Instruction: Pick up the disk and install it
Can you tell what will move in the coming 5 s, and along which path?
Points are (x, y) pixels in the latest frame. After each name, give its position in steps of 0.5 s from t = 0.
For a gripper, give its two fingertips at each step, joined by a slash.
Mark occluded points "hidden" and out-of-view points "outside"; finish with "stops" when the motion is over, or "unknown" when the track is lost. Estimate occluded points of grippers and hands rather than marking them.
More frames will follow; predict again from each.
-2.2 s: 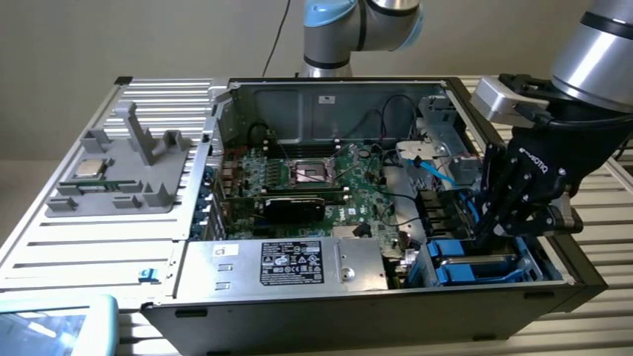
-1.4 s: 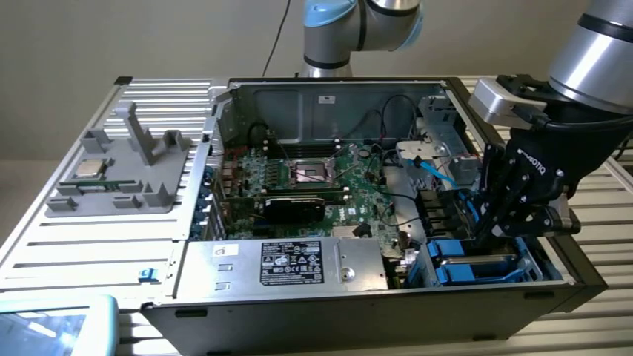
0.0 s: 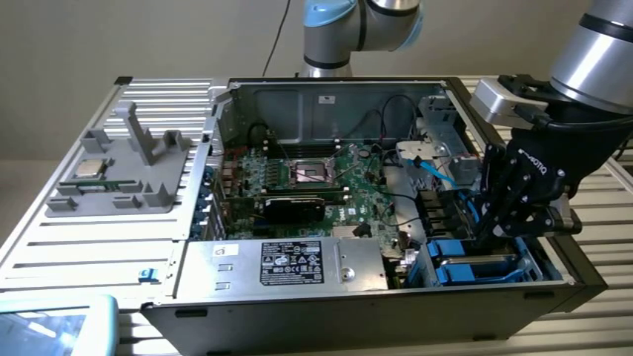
gripper: (484, 236)/(486, 241) (484, 237)/(486, 241) (484, 237)/(487, 242) (485, 237)/(487, 242) (484, 238)/(487, 242) (484, 238)/(486, 242) (483, 237)/(487, 243) (485, 231)/(491, 242) (493, 221)/(500, 232) (502, 210)/(510, 221) (509, 199)/(517, 210)

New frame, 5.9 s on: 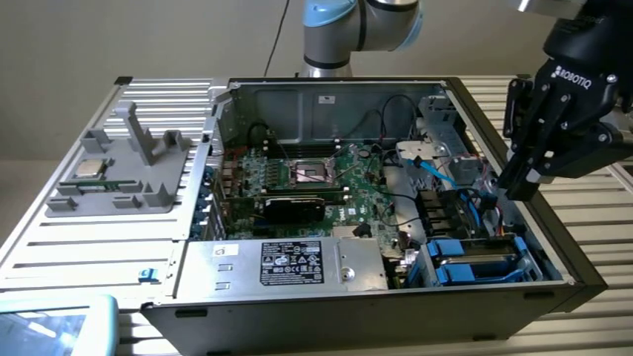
gripper: (509, 187)/(517, 196) (506, 183)/(514, 193) (505, 183)/(514, 193) (505, 183)/(513, 193) (505, 183)/(513, 193) (505, 184)/(513, 193) (498, 182)/(506, 191) (491, 180)/(499, 189) (486, 179)/(494, 187) stops

